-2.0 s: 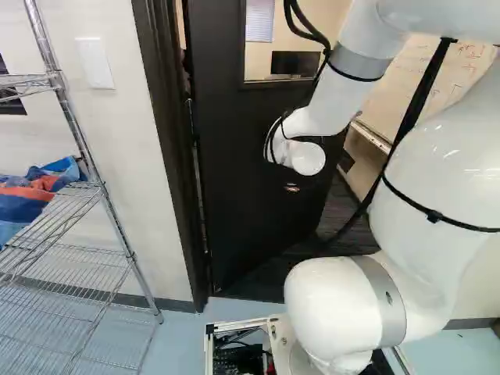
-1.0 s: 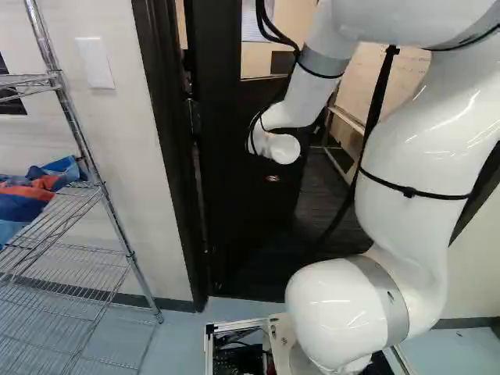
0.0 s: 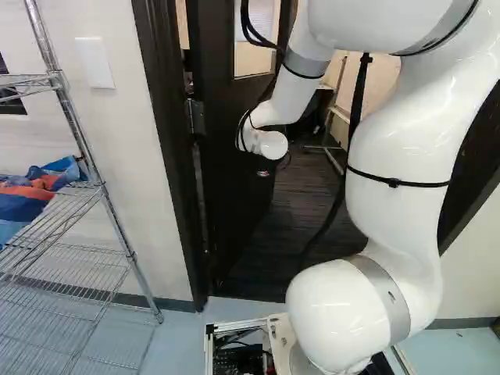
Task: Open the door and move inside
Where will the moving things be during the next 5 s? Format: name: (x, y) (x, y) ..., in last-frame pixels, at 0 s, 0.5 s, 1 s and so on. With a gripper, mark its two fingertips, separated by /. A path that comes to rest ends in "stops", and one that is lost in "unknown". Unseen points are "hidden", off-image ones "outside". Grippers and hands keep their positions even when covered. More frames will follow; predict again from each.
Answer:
dark door with window: (237, 113) (234, 112) (227, 112) (220, 111) (210, 111) (203, 111) stops
robot's right gripper: (248, 140)/(275, 146) (242, 139)/(269, 144) (234, 138)/(261, 141) (227, 138)/(254, 139) (222, 137)/(249, 137) (220, 136)/(246, 136) (221, 135)/(247, 136) (230, 135)/(256, 136) (239, 135)/(265, 136) (249, 134)/(274, 136) (258, 135)/(284, 138)

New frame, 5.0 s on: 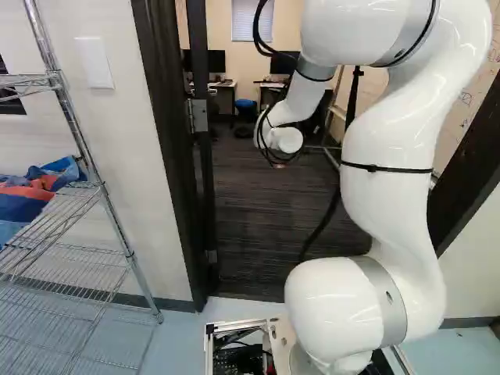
dark door with window: (200, 111) (200, 111) (200, 111) (200, 111) (200, 111) (200, 111) (200, 111) (200, 111) (200, 111) (200, 111) (178, 114)
robot's right gripper: (258, 135)/(284, 138) (265, 138)/(292, 140) (272, 142)/(300, 142) (274, 143)/(302, 143) (271, 145)/(300, 145) (267, 150)/(297, 150) (262, 159)/(294, 158) (260, 166)/(293, 165) stops

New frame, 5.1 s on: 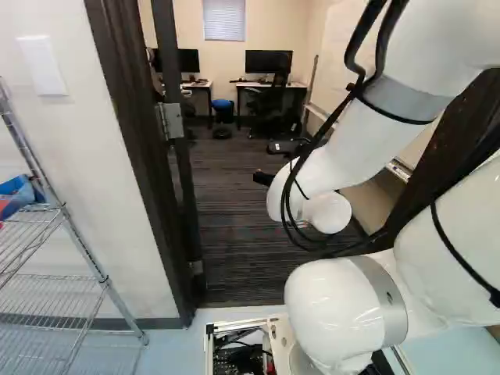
dark door with window: (174, 115) (147, 123) (120, 130) (108, 139) (92, 152) (76, 168) (63, 185) (51, 201) (48, 213) (48, 224) (41, 239)

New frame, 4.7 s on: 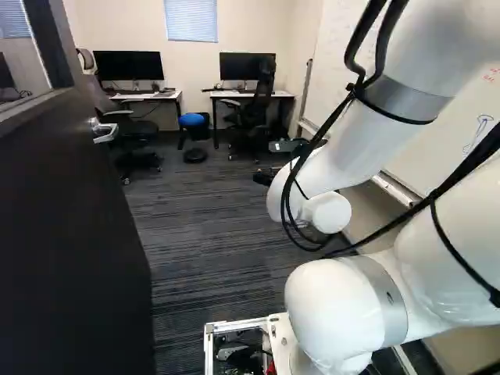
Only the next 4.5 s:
dark door with window: (47, 228) (37, 247) (25, 270) (12, 301) (11, 334) (12, 357) hidden hidden hidden hidden

